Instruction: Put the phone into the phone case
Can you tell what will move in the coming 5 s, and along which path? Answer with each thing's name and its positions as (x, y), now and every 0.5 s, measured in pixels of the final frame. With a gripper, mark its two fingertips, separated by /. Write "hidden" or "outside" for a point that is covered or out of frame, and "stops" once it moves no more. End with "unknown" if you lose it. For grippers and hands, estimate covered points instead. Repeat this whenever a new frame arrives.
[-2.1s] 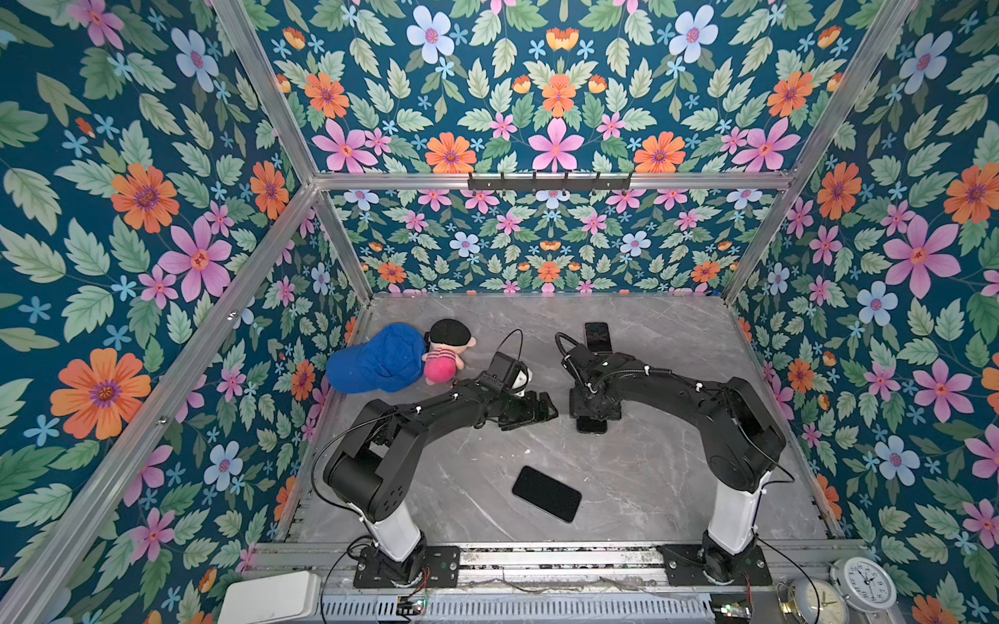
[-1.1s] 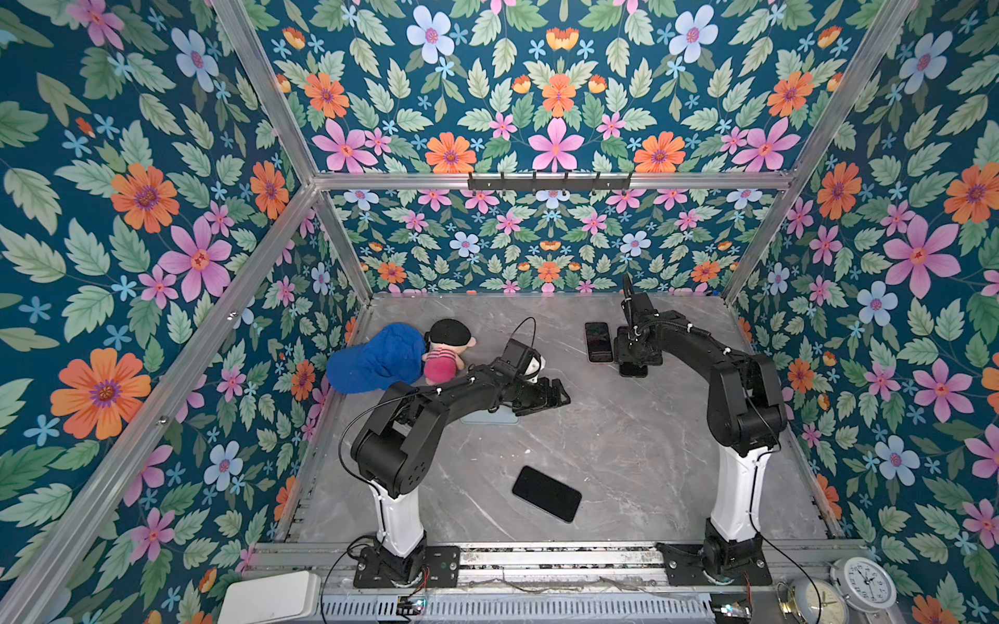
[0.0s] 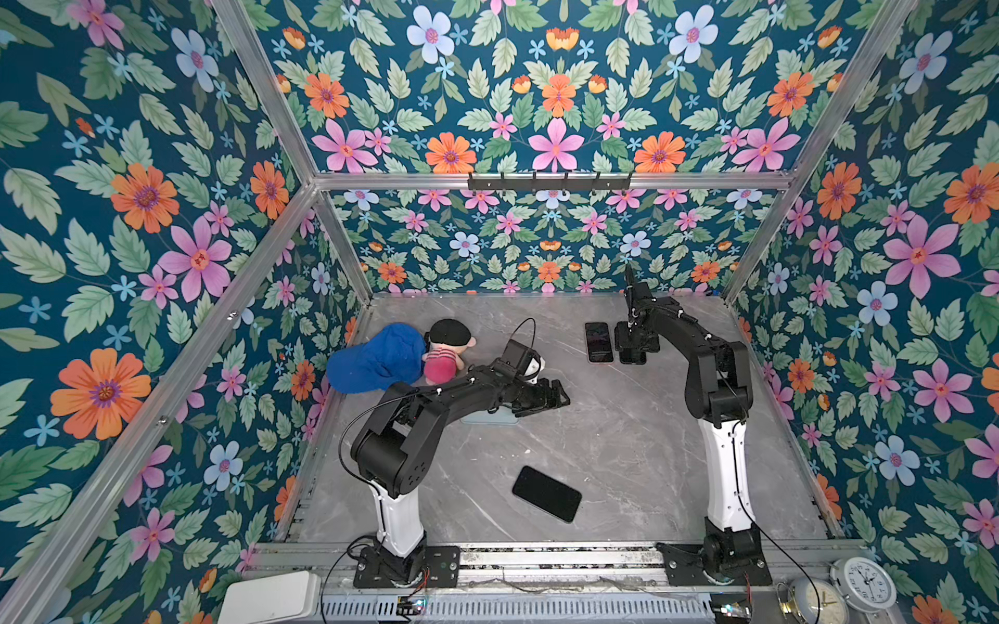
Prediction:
light blue phone case: (490, 410) (490, 410) (490, 410) (490, 410) (490, 410) (495, 407) (504, 401) (510, 395) stops
robot's left gripper: (542, 409)/(569, 402) (540, 410)/(568, 403) (530, 412)/(558, 406) (485, 423)/(514, 411) (459, 432)/(486, 415) (465, 424)/(489, 410) (483, 406)/(506, 394) (490, 405)/(512, 393) (490, 438)/(515, 426) stops
robot's right gripper: (621, 348)/(644, 348) (621, 346)/(649, 346) (616, 360)/(645, 359) (578, 411)/(605, 403) (544, 428)/(567, 416) (541, 432)/(564, 420) (544, 436)/(567, 424) (541, 462)/(563, 444) (541, 503)/(561, 476) (543, 511)/(563, 480) (546, 515)/(564, 483)

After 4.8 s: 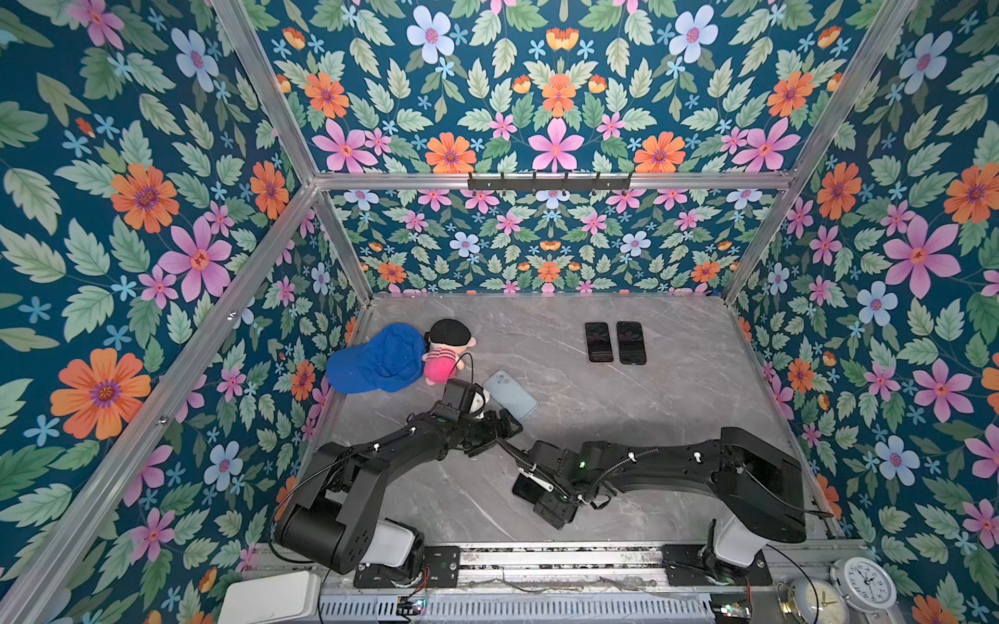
black smartphone: (546, 493) (546, 493) (546, 490) (557, 480) (559, 466) (559, 463) (559, 462) (560, 458) (562, 438) (561, 417) (561, 404)
robot's left gripper: (495, 443)/(521, 430) (496, 441)/(522, 428) (500, 440)/(524, 427) (500, 443)/(523, 433) (521, 455)/(537, 447) (531, 452)/(539, 447) (534, 449)/(537, 447) (536, 448)/(538, 447) (537, 432)/(539, 431) (533, 405)/(534, 404) (532, 395)/(532, 394)
robot's right gripper: (545, 516)/(564, 484) (545, 512)/(562, 483) (545, 508)/(561, 483) (554, 496)/(572, 474) (554, 482)/(573, 463) (552, 480)/(572, 460) (551, 479)/(570, 460) (548, 484)/(570, 460) (548, 453)/(575, 436) (573, 421)/(594, 425) (593, 409)/(600, 420)

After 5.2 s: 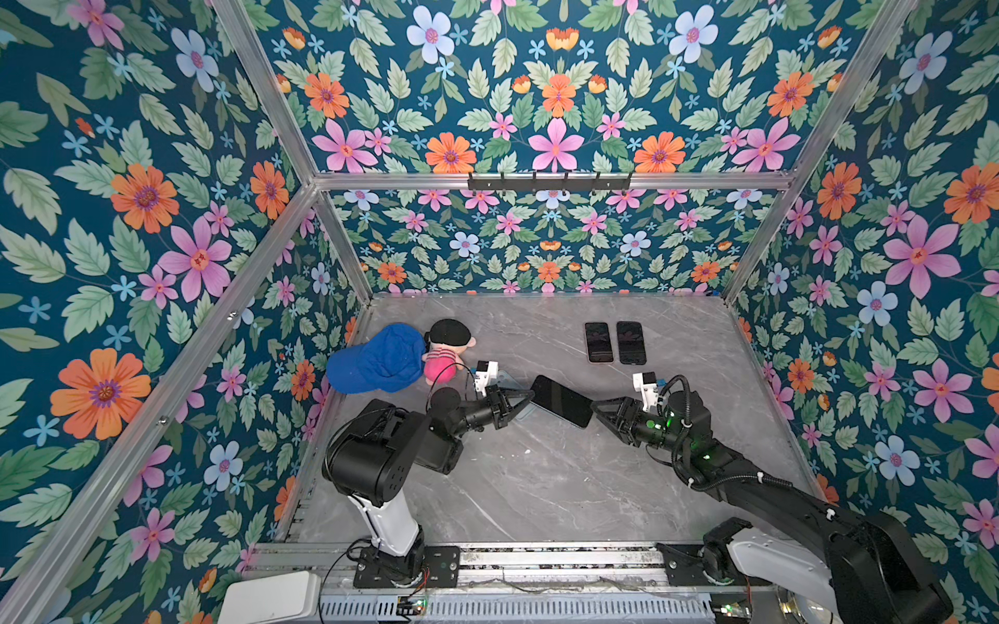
robot's left gripper: (532, 393)/(532, 392) (533, 389)/(533, 388) (535, 389)/(535, 388) (534, 388)/(534, 387) (534, 389)/(534, 385) (522, 393)/(527, 383) (488, 383)/(507, 372) (481, 379)/(503, 370) (490, 378)/(510, 371) (501, 395)/(519, 389) (503, 395)/(521, 388)
robot's right gripper: (591, 405)/(596, 414) (588, 405)/(592, 412) (588, 404)/(591, 409) (589, 405)/(590, 407) (589, 401)/(589, 402) (590, 401)/(591, 402) (585, 400)/(586, 400) (581, 403)/(581, 404) (579, 403)/(580, 404) (578, 407)/(578, 408) (569, 405)/(570, 406)

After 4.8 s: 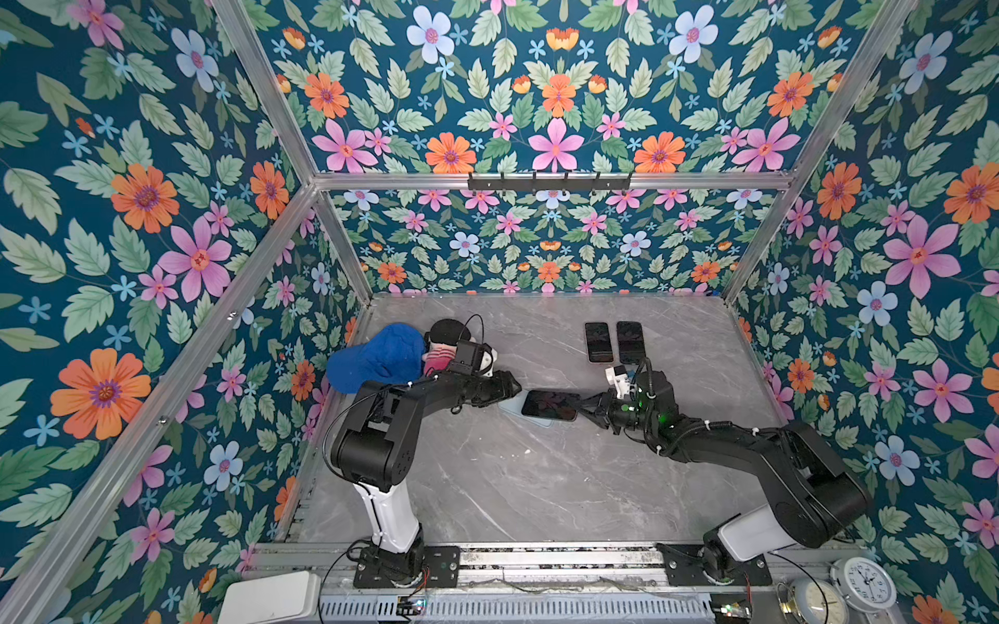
robot's left gripper: (501, 395)/(520, 389) (505, 395)/(523, 388) (505, 395)/(523, 389) (505, 396)/(523, 389) (505, 398)/(523, 391) (506, 399)/(523, 392) (506, 399)/(524, 392) (506, 399)/(524, 392) (507, 402)/(525, 395) (504, 409)/(522, 402) (512, 417)/(530, 410)
robot's right gripper: (574, 405)/(575, 406) (563, 403)/(564, 404) (560, 402)/(561, 403) (560, 402)/(561, 403) (563, 400)/(563, 401) (559, 403)/(560, 404) (558, 404)/(558, 405) (558, 406)/(559, 408) (559, 406)/(564, 413) (565, 402)/(574, 410) (553, 394)/(567, 399)

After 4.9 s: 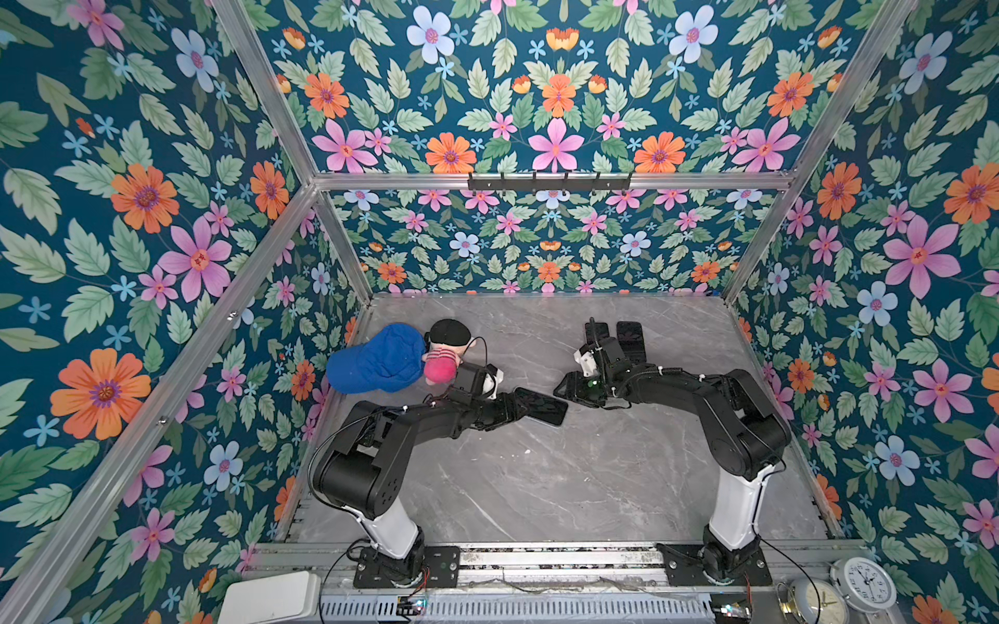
robot's left gripper: (510, 418)/(528, 411) (523, 412)/(537, 407) (533, 416)/(543, 413) (527, 430)/(538, 427) (534, 446)/(543, 443) (538, 444)/(542, 443) (543, 444)/(543, 444) (535, 441)/(541, 440) (526, 436)/(540, 433) (516, 436)/(531, 433) (523, 432)/(535, 427)
robot's right gripper: (555, 393)/(570, 398) (552, 406)/(563, 408) (554, 420)/(564, 422) (564, 427)/(575, 430) (562, 435)/(574, 438) (558, 440)/(569, 442) (556, 443)/(567, 445) (554, 443)/(565, 445) (552, 442)/(563, 445) (547, 446)/(565, 442) (545, 453)/(565, 441)

